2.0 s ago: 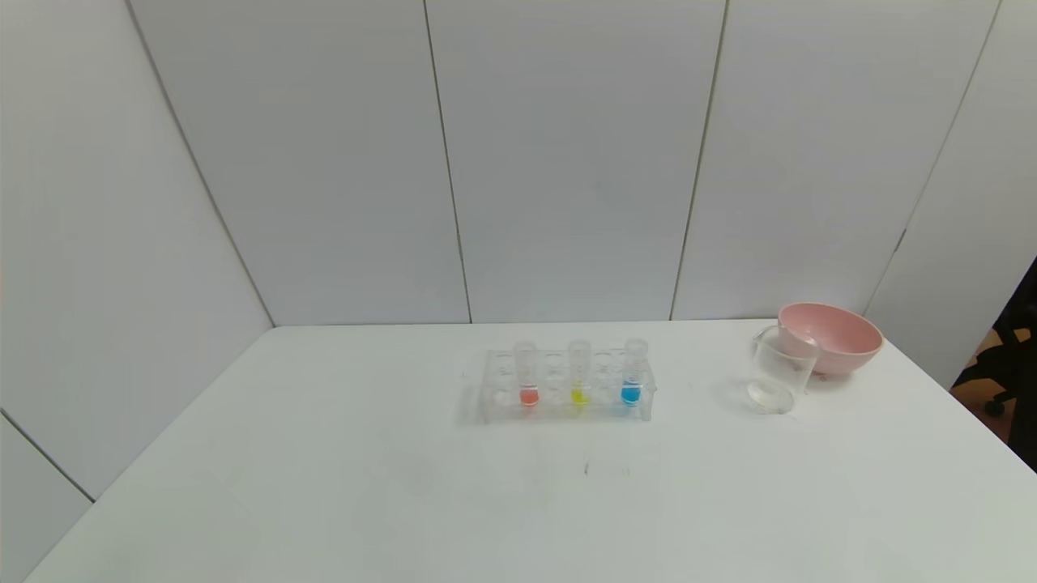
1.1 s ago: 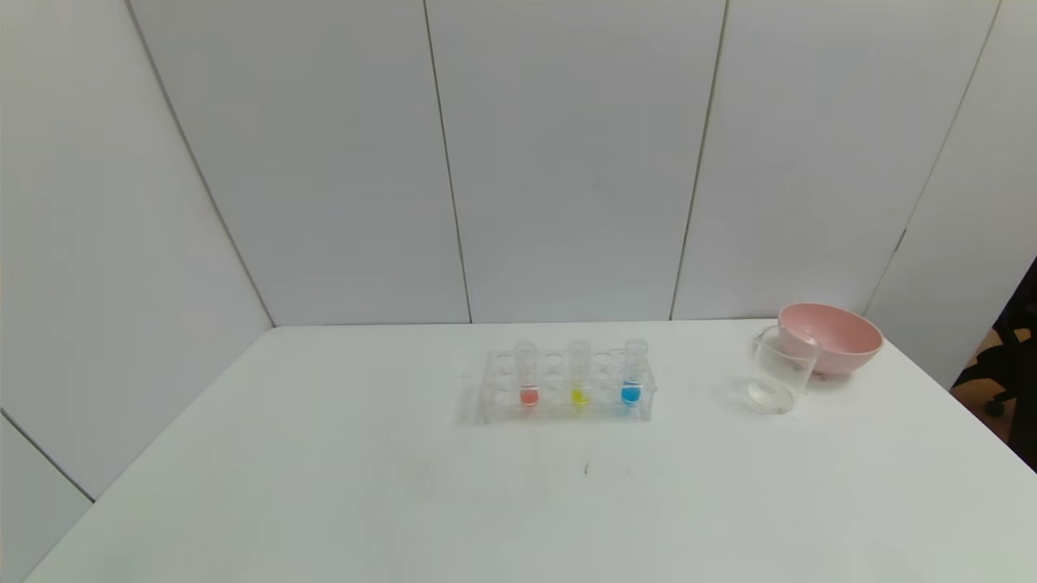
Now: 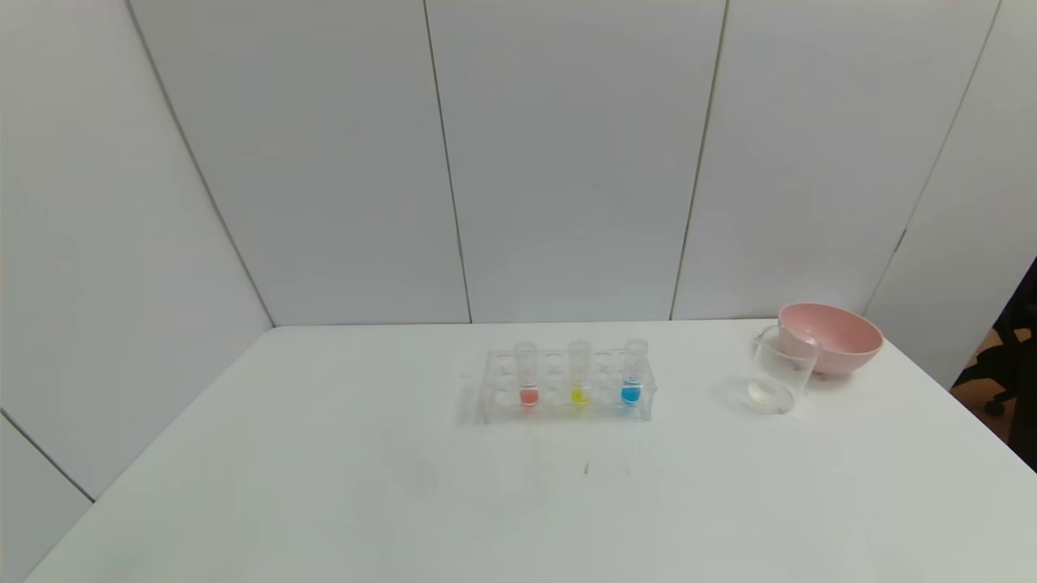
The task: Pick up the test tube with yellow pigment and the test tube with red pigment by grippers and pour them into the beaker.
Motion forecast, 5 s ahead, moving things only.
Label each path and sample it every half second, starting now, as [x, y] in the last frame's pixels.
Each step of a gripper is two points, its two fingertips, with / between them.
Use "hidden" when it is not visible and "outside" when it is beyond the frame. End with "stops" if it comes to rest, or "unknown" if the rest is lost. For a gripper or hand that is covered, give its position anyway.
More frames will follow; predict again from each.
robot's right gripper: outside outside outside outside [908, 429]/[997, 384] [749, 414]/[841, 376] [595, 444]/[692, 409] [509, 431]/[601, 406] [477, 415]/[560, 397] [480, 392]/[554, 381] [492, 373]/[561, 368]

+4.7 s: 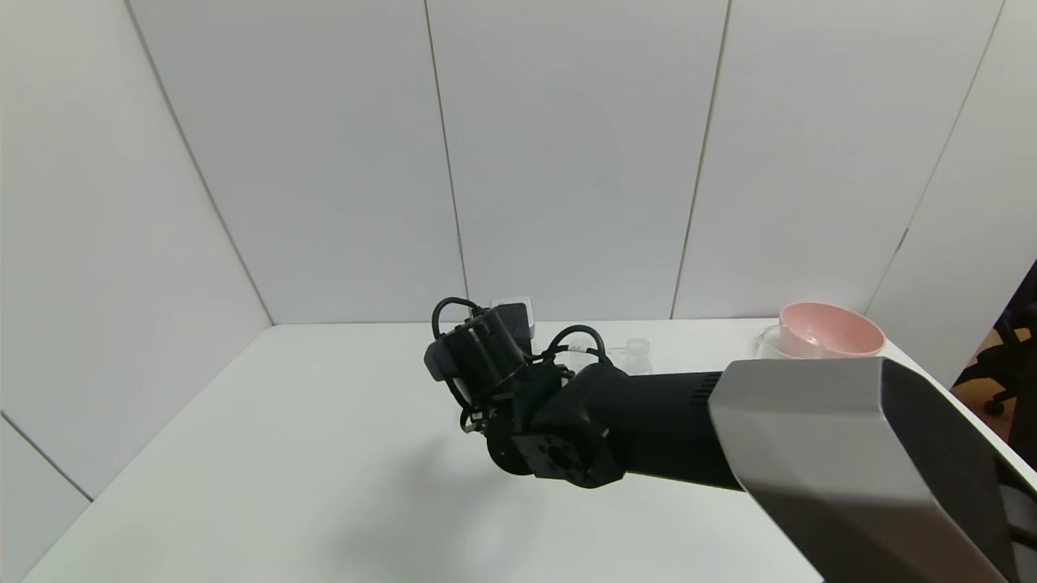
robot's right gripper: [483, 381]/[555, 372] [493, 365]/[560, 362] [488, 353]/[554, 349] [488, 359]/[554, 353] [489, 356]/[553, 351] [510, 358]/[535, 356] [514, 357]/[532, 355] [515, 356]/[533, 354] [513, 325]/[533, 323] [515, 297]/[536, 295] [515, 352]/[536, 344]

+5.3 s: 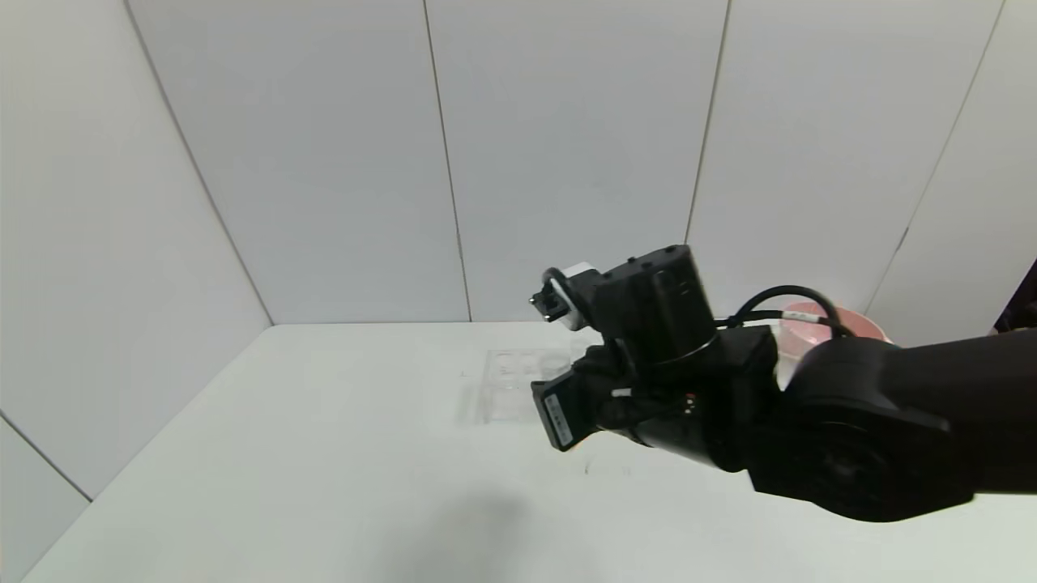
test tube with red pigment: hidden [667, 387] [739, 368] [812, 359] [831, 342] [850, 324] [850, 319] [844, 323] [856, 330] [863, 324] [862, 323]
robot's right gripper: [537, 379]/[558, 369] [644, 375]/[659, 363] [726, 347]/[738, 337] [808, 340]/[818, 331] [866, 309]/[876, 298] [858, 303]/[867, 292] [824, 309]/[832, 298] [823, 314]/[831, 303] [841, 328]/[848, 315] [838, 322]/[845, 308] [842, 317]/[849, 302]

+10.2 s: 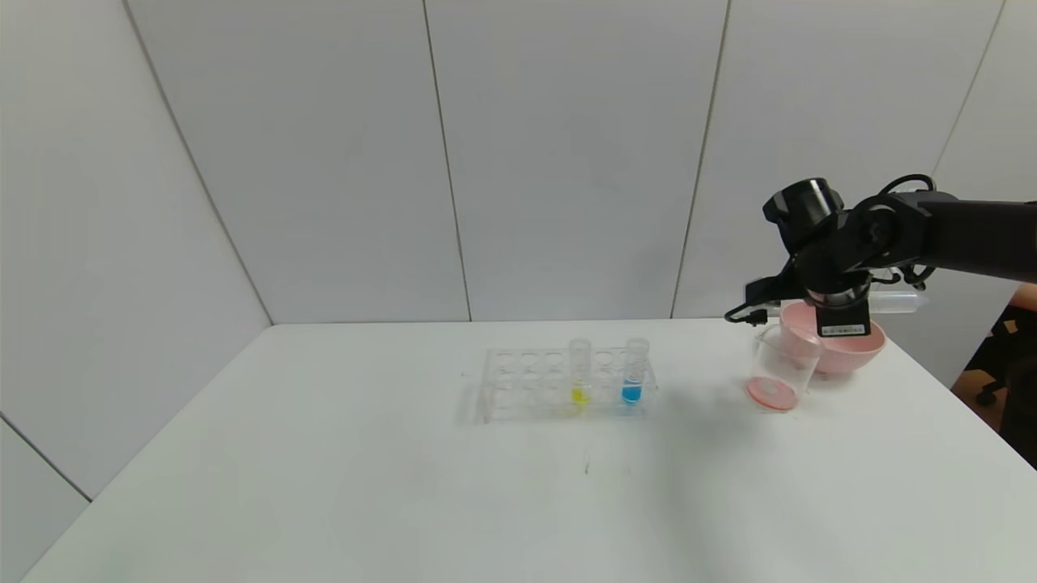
test tube with red pigment: [859, 304] [853, 303] [847, 303] [843, 296] [840, 292] [859, 273] [886, 222] [881, 216] [864, 242] [849, 277] [840, 292]
robot's right gripper: [846, 314]/[843, 295] [843, 311]/[839, 293] [836, 311]/[833, 293] [835, 307]/[833, 289] [804, 294]/[812, 278] [837, 258]/[851, 249] [876, 207]/[893, 204] [877, 189]/[895, 189] [863, 220]/[880, 219] [846, 262]/[862, 262] [836, 280]/[851, 280]

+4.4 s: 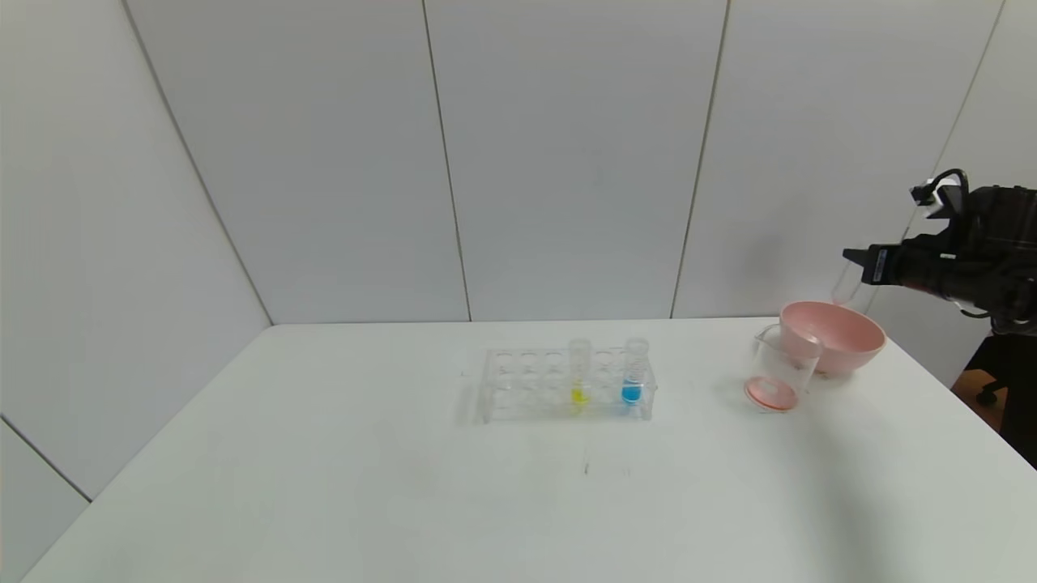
test tube with red pigment: [851, 274] [842, 289] [835, 303] [836, 307] [837, 316] [838, 324] [839, 332] stops
robot's right gripper: [849, 255]/[865, 255] [837, 280]/[852, 281] [836, 283]/[851, 283] [837, 287]/[852, 287] [837, 286]/[856, 286] [826, 283]/[867, 283] [827, 272]/[879, 272] [794, 272]/[855, 269] [713, 287]/[786, 278] [625, 321]/[712, 316] [559, 386]/[647, 381]

